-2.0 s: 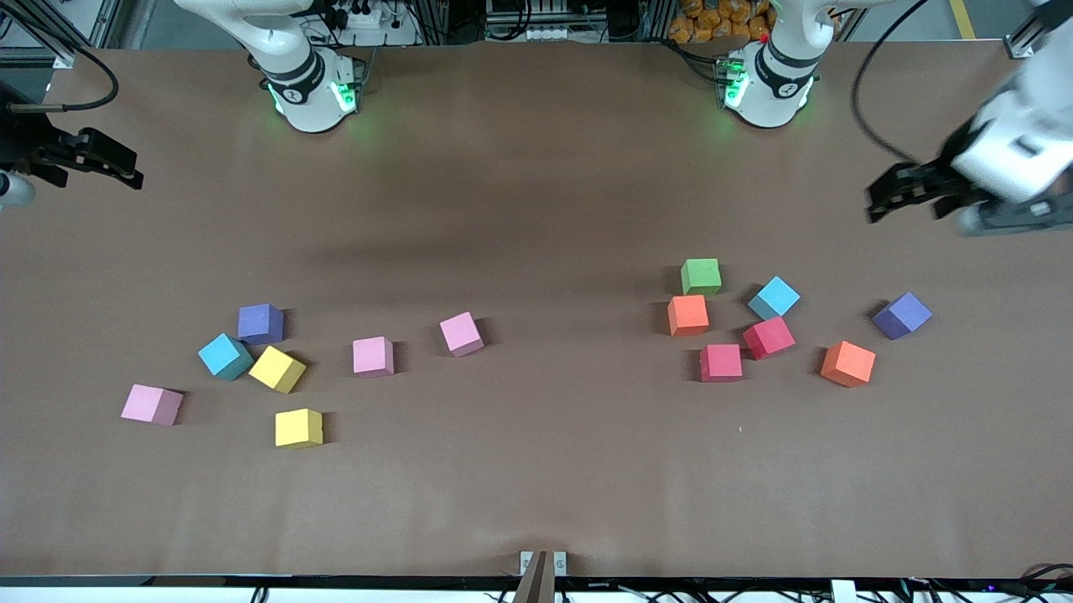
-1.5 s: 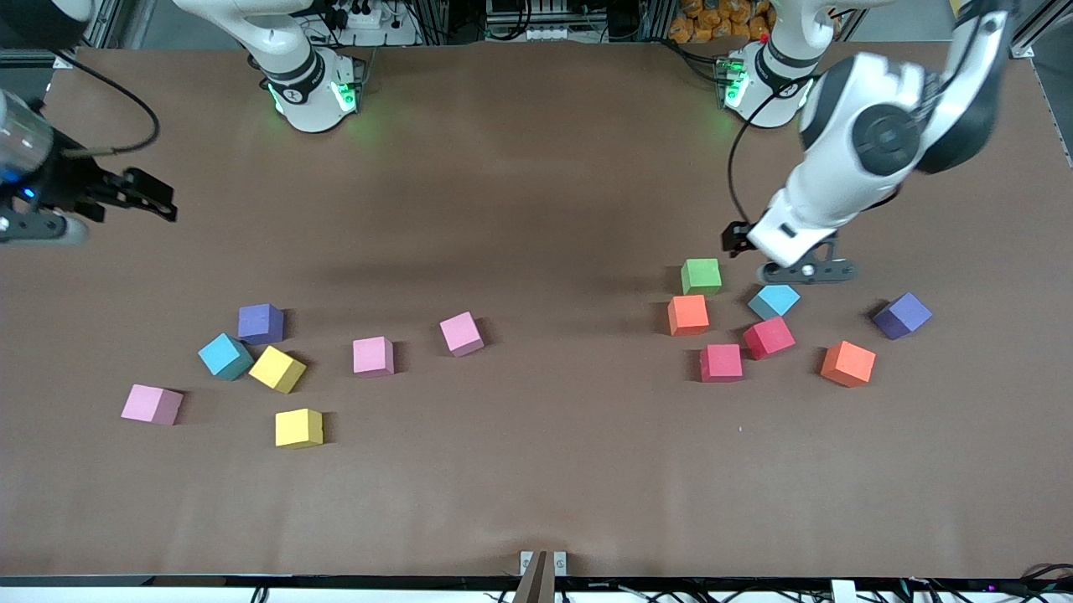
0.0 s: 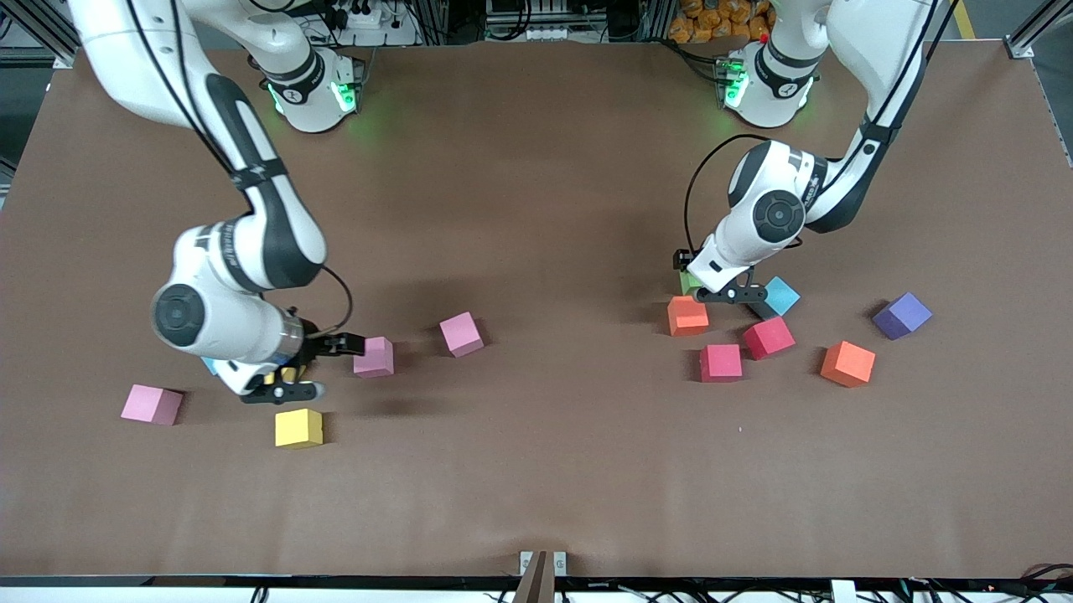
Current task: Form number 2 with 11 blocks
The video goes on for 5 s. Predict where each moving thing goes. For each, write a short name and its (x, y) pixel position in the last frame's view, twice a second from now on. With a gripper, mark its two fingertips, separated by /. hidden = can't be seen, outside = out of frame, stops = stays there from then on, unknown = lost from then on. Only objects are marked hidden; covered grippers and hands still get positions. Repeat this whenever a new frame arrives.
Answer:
green block: (701, 276) (684, 273) (615, 242) (562, 190) (555, 183) (548, 176) stops
pink block: (372, 357) (372, 357) (372, 357) (374, 354) (383, 338) (391, 323) (404, 296) hidden (455, 238) (482, 201) (493, 179)
robot's left gripper: (683, 269)/(716, 268) (682, 275)/(708, 273) (596, 232)/(621, 224) (553, 177)/(577, 175) (535, 162)/(558, 163) (531, 161)/(554, 162) (532, 164)/(555, 164) (523, 162)/(563, 163) (549, 176)/(592, 172) (645, 245)/(691, 236) (688, 298)/(736, 292)
robot's right gripper: (318, 355)/(363, 351) (341, 361)/(384, 358) (351, 363)/(393, 360) (358, 360)/(395, 357) (367, 359)/(393, 354) (379, 332)/(406, 320) (397, 300)/(420, 280) (441, 261)/(459, 238) (441, 249)/(455, 225) (473, 211)/(481, 188) (490, 191)/(495, 169)

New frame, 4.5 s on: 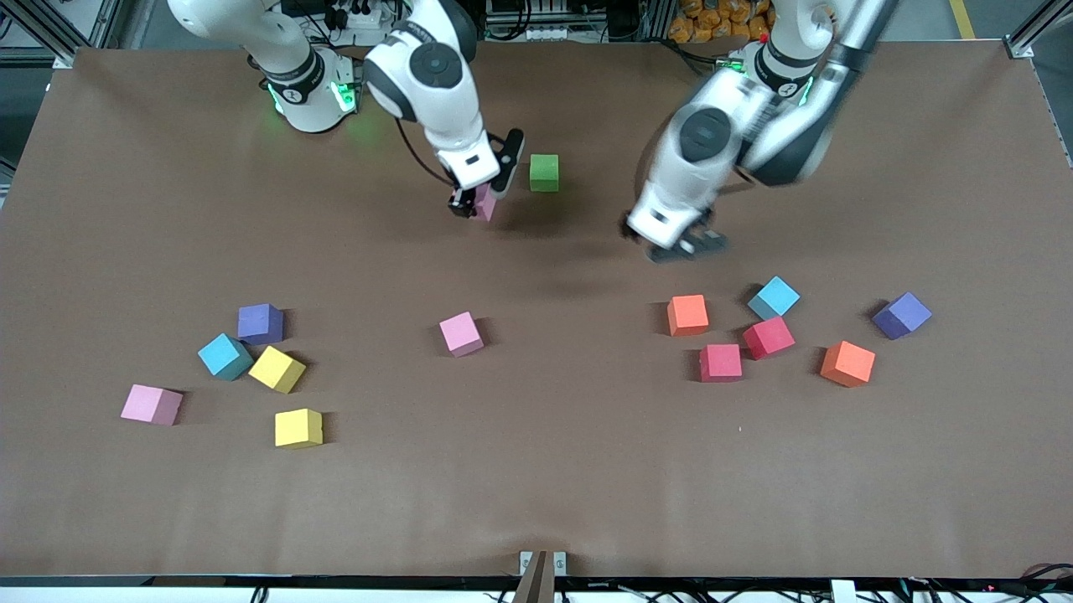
pink block: (481, 203) (493, 180) (500, 177) (508, 174) (512, 174) stops
orange block: (687, 315) (687, 315) (687, 315) (687, 315) (687, 315) (687, 315) (687, 315) (687, 314) (672, 299) (624, 252) (585, 209)
robot's left gripper: (637, 240)/(683, 231) (689, 295)/(737, 289) (684, 322)/(730, 315) (683, 324)/(727, 316) (679, 324)/(723, 316) (675, 326)/(720, 319) (672, 325)/(715, 317) (673, 324)/(711, 317) (670, 313)/(696, 304) (617, 263)/(633, 242) (578, 219)/(587, 196)
robot's right gripper: (471, 214)/(480, 190) (490, 191)/(495, 169) (497, 188)/(503, 167) (507, 186)/(511, 165) (511, 186)/(516, 165) (516, 187)/(520, 166) (520, 189)/(529, 156) (522, 189)/(532, 156) (520, 182)/(530, 148) (495, 192)/(511, 156) (436, 239)/(465, 203)

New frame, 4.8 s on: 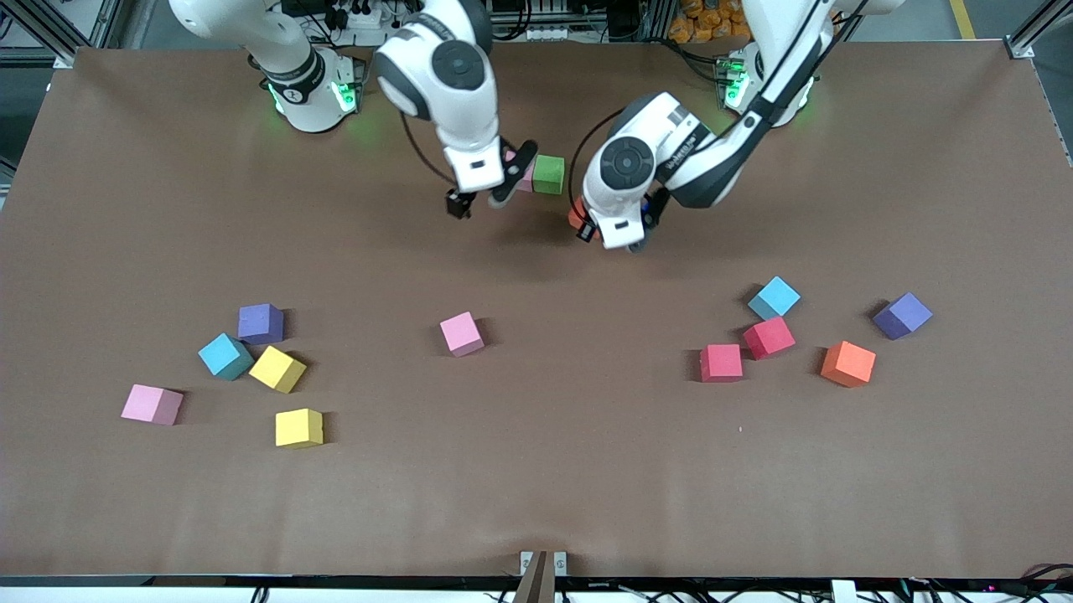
orange block: (587, 216) (582, 201) (581, 196) (581, 191) (581, 184) stops
robot's left gripper: (588, 228)/(599, 206) (584, 215)/(589, 191) (590, 216)/(591, 192) (585, 201)/(586, 178) (584, 195)/(585, 172) stops
robot's right gripper: (465, 214)/(489, 179) (395, 269)/(431, 235) (381, 319)/(423, 291) (416, 344)/(459, 321) (438, 347)/(479, 327) (444, 347)/(485, 329) (449, 349)/(477, 337) (448, 346)/(474, 335) (447, 332)/(474, 323) (446, 310)/(475, 303) (469, 291)/(498, 286)

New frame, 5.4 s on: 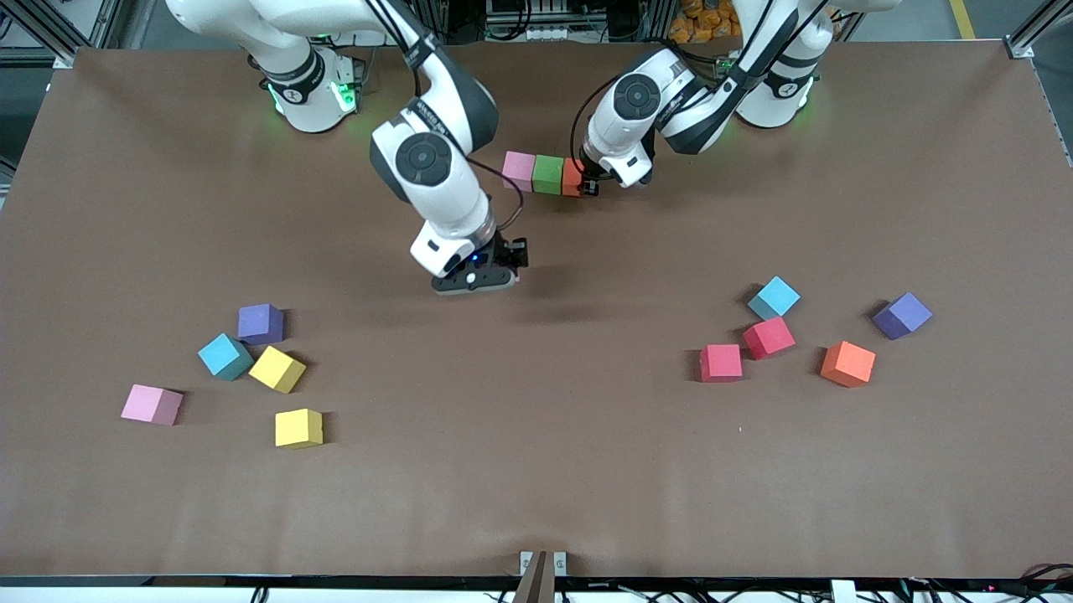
pink block: hidden hidden (531, 228) (531, 229) (530, 231) (532, 232) (537, 231) (542, 230) (544, 233) (551, 229) (559, 221)
robot's left gripper: (582, 190)/(583, 167) (581, 189)/(583, 167) (581, 189)/(582, 166) (581, 191)/(583, 162) (580, 192)/(582, 163) (579, 193)/(581, 163) (578, 191)/(580, 162) (579, 193)/(582, 163) (602, 221)/(607, 191) (649, 275)/(664, 247) (699, 311)/(730, 294)
robot's right gripper: (485, 276)/(514, 273) (499, 255)/(529, 252) (513, 241)/(542, 239) (515, 239)/(543, 238) (517, 237)/(544, 237) (518, 239)/(545, 240) (524, 237)/(551, 239) (530, 236)/(556, 238) (531, 238)/(557, 240) (537, 235)/(563, 237) (548, 223)/(573, 225)

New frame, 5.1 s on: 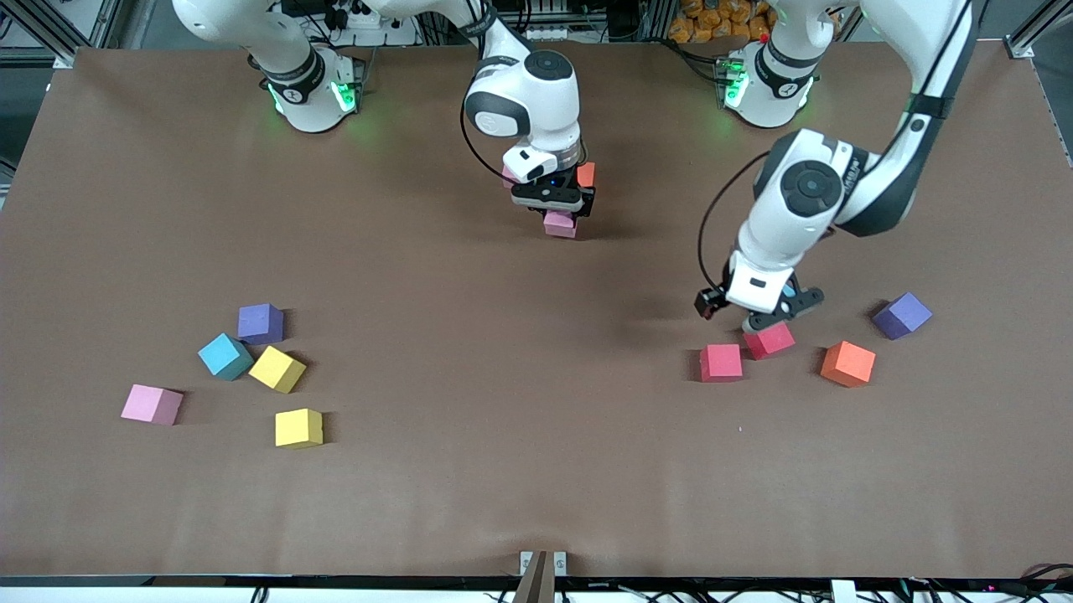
robot's left gripper: (707, 316)/(739, 301) (716, 348)/(753, 341) (711, 360)/(749, 358) (711, 358)/(749, 356) (709, 356)/(746, 354) (709, 356)/(746, 354) (716, 361)/(752, 358) (714, 368)/(751, 365) (705, 365)/(742, 364) stops
robot's right gripper: (549, 223)/(573, 225) (555, 220)/(580, 224) (557, 221)/(581, 224) (560, 213)/(584, 216) (558, 214)/(582, 217) (559, 214)/(583, 217) (561, 211)/(585, 214) (555, 209)/(591, 214) (557, 211)/(597, 217) (552, 219)/(593, 225) (534, 242)/(577, 247)

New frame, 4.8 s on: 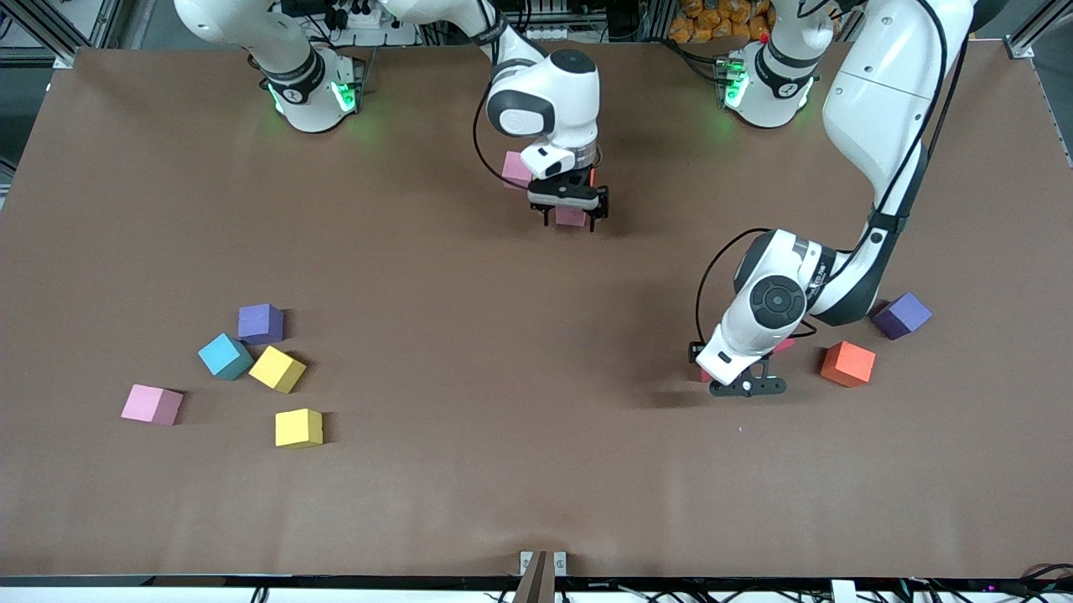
red block: (721, 362) (721, 367) (707, 372) (640, 338) (582, 289) (575, 268) (575, 262) (573, 261) (571, 255) (570, 249) (569, 245)
robot's left gripper: (702, 363)/(738, 361) (703, 364)/(732, 363) (688, 369)/(718, 368) (617, 332)/(646, 330) (561, 286)/(589, 286) (556, 263)/(583, 264) (553, 254)/(581, 254) (560, 260)/(588, 260) (557, 250)/(585, 251) (556, 246)/(583, 248) (553, 239)/(580, 241)
robot's right gripper: (549, 224)/(591, 229) (503, 277)/(548, 280) (457, 321)/(504, 320) (398, 352)/(446, 344) (331, 375)/(380, 362) (277, 407)/(326, 386) (278, 430)/(324, 409) (270, 441)/(317, 422) (270, 438)/(316, 423) (282, 436)/(319, 425) (296, 434)/(321, 426)

